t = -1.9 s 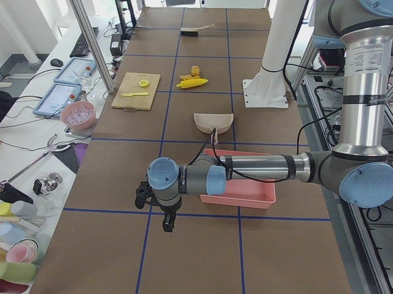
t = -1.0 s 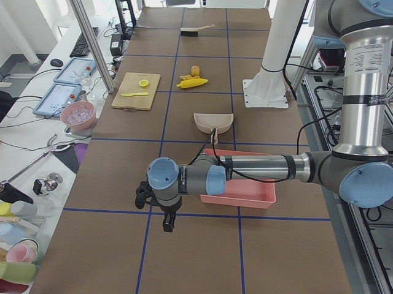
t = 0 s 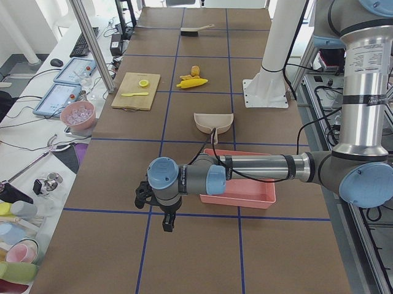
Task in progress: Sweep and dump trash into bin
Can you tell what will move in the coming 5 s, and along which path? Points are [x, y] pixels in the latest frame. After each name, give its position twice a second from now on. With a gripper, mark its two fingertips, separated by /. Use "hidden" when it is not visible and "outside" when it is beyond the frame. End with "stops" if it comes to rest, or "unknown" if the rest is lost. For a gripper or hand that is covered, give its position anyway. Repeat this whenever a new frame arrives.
beige hand brush with black bristles: [193, 31] [193, 31] [193, 31] [193, 31] [193, 31] [193, 30] [190, 28] [188, 24] [187, 21] [187, 18] [186, 17]
robot's left gripper: [172, 226]/[176, 203] [171, 225]/[176, 202] [171, 225]/[176, 202] [171, 225]/[176, 202] [166, 221]/[171, 199] [159, 180]/[168, 161] [166, 139]/[177, 125] [179, 119]/[193, 110] [192, 115]/[208, 111] [199, 123]/[215, 122] [200, 130]/[217, 129]
robot's right gripper: [203, 6]/[203, 1] [203, 15]/[203, 10] [206, 24]/[206, 19] [206, 30]/[206, 25] [205, 32]/[205, 28] [204, 32]/[204, 30] [201, 29]/[201, 28] [200, 26]/[199, 25] [201, 22]/[200, 21] [199, 21]/[199, 19] [197, 21]/[197, 20]

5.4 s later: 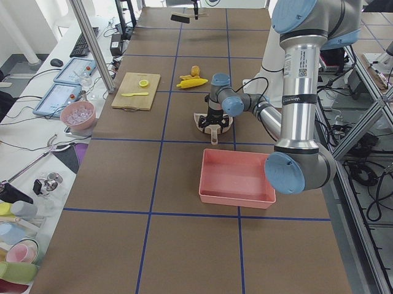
beige hand brush with black bristles: [185, 17] [184, 16] [184, 16] [191, 26] [192, 40] [193, 53] [192, 60] [194, 64] [195, 68] [195, 72] [195, 77]
beige dustpan: [214, 124] [214, 124] [214, 124] [214, 124] [214, 121] [213, 118] [203, 110] [194, 105] [190, 102] [192, 101] [193, 101]
robot's left gripper: [204, 133]/[220, 132] [209, 135]/[225, 135] [209, 138]/[225, 138] [210, 139]/[223, 139] [217, 138]/[223, 138] [217, 132]/[222, 131] [208, 121]/[213, 120] [192, 114]/[197, 114] [188, 111]/[194, 111] [192, 110]/[197, 110] [193, 111]/[198, 111]
robot's right gripper: [197, 20]/[197, 19] [194, 18]/[194, 18] [197, 19]/[197, 18] [205, 28]/[205, 28] [210, 45]/[209, 44] [206, 54]/[206, 54] [205, 60]/[205, 60] [208, 65]/[207, 64] [209, 68]/[209, 67] [209, 72]/[208, 71] [207, 77]/[207, 77]

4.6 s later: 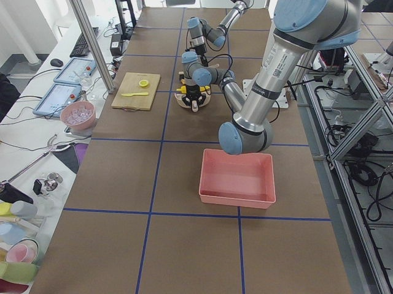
beige hand brush with black bristles: [195, 73] [195, 78] [195, 82] [195, 85] [196, 83] [197, 81] [198, 79] [187, 62] [176, 46] [169, 32] [173, 28]
beige dustpan: [193, 101] [194, 101] [194, 102] [195, 102] [194, 102] [194, 102] [194, 102] [193, 102] [193, 101] [191, 96] [189, 92]
yellow corn cob: [193, 89] [193, 91] [193, 93] [193, 95] [193, 95] [193, 95] [193, 95] [193, 94] [193, 92] [190, 87] [188, 83]
tan ginger root: hidden hidden hidden hidden hidden hidden hidden hidden [189, 97] [187, 93] [185, 90]
robot's left gripper: [193, 111]/[198, 110] [194, 111]/[198, 111] [194, 112]/[198, 111] [194, 112]/[199, 112] [194, 113]/[198, 112] [193, 113]/[198, 113] [194, 113]/[198, 113] [193, 113]/[198, 113] [193, 113]/[198, 113] [192, 108]/[196, 107] [191, 101]/[196, 101]
robot's right gripper: [208, 73]/[208, 73] [207, 78]/[207, 78] [208, 82]/[208, 81] [211, 86]/[210, 86] [212, 88]/[212, 87] [213, 88]/[213, 87] [213, 80]/[213, 80] [208, 68]/[208, 68] [191, 49]/[191, 48] [182, 36]/[182, 35] [187, 32]/[188, 30]

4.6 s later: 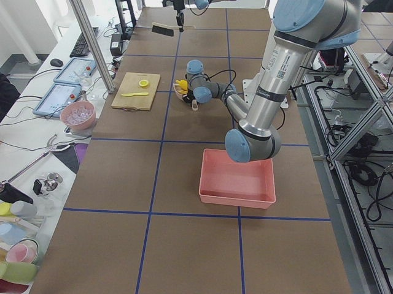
beige hand brush with black bristles: [168, 29] [175, 28] [183, 28] [191, 28] [192, 28] [191, 31] [191, 34] [190, 36] stops
beige dustpan: [190, 94] [189, 91] [187, 89] [185, 86] [192, 98] [193, 103] [194, 106] [196, 108] [201, 115] [208, 125] [215, 135]
yellow corn cob: [190, 86] [187, 82] [185, 79] [182, 76] [189, 88] [190, 93] [192, 96] [194, 98] [200, 105] [208, 114] [215, 125]
tan ginger root: [187, 92] [185, 89] [183, 86] [181, 83] [187, 95] [189, 100] [190, 103] [191, 105] [197, 113] [204, 123] [212, 134]
robot's left gripper: [192, 106]/[196, 106] [191, 99]/[196, 99] [186, 93]/[191, 92] [192, 99]/[198, 99] [198, 112]/[205, 112] [204, 118]/[210, 117] [203, 119]/[210, 119] [202, 123]/[208, 123] [209, 135]/[216, 135] [218, 147]/[225, 147] [223, 154]/[230, 154]
robot's right gripper: [182, 34]/[182, 33] [190, 31]/[190, 30] [198, 29]/[198, 27] [203, 28]/[203, 26] [204, 28]/[204, 26] [203, 31]/[203, 30] [203, 34]/[203, 33] [202, 37]/[202, 35] [201, 38]/[201, 36] [200, 39]/[200, 34] [197, 38]/[197, 32]

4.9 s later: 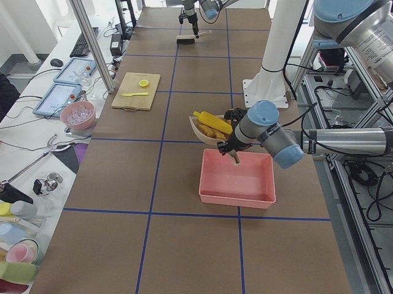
beige dustpan: [214, 132] [219, 145] [224, 158] [229, 165] [233, 170] [236, 174] [240, 178] [246, 185] [252, 190] [257, 189] [261, 190]
yellow corn cob: [214, 122] [219, 135] [223, 148] [228, 156] [232, 162] [234, 164] [237, 168] [242, 177] [244, 180] [243, 177] [242, 181]
tan ginger root: [211, 132] [216, 145] [221, 159] [227, 168] [231, 173] [235, 176] [239, 180] [245, 188] [244, 192] [232, 189] [223, 191]
orange-brown potato: [232, 114] [236, 126] [241, 138] [246, 146] [249, 151] [251, 152] [253, 154] [256, 161] [256, 165] [249, 165] [251, 168]
robot's left gripper: [223, 154]/[229, 153] [227, 162]/[234, 161] [235, 179]/[241, 178] [242, 191]/[248, 189] [247, 196]/[254, 194] [251, 198]/[257, 195] [258, 199]/[265, 196] [267, 207]/[274, 203] [271, 202]/[277, 197] [276, 199]/[282, 194] [288, 204]/[293, 199]
robot's right gripper: [198, 39]/[198, 33] [191, 27]/[191, 21] [193, 9]/[193, 3] [197, 4]/outside [198, 4]/outside [197, 4]/outside [197, 5]/outside stops

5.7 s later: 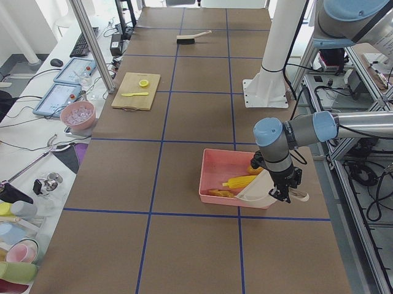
beige dustpan: [262, 189] [259, 191] [256, 192] [234, 191] [195, 179] [171, 156] [176, 137] [181, 118] [184, 107] [184, 109] [184, 111]
robot's left gripper: [288, 201]/[294, 196] [292, 198]/[298, 192] [290, 199]/[294, 193] [268, 201]/[271, 194] [220, 194]/[224, 188] [187, 168]/[194, 165] [182, 141]/[189, 140] [181, 126]/[187, 125] [185, 119]/[191, 119] [184, 124]/[190, 123] [183, 125]/[188, 125]

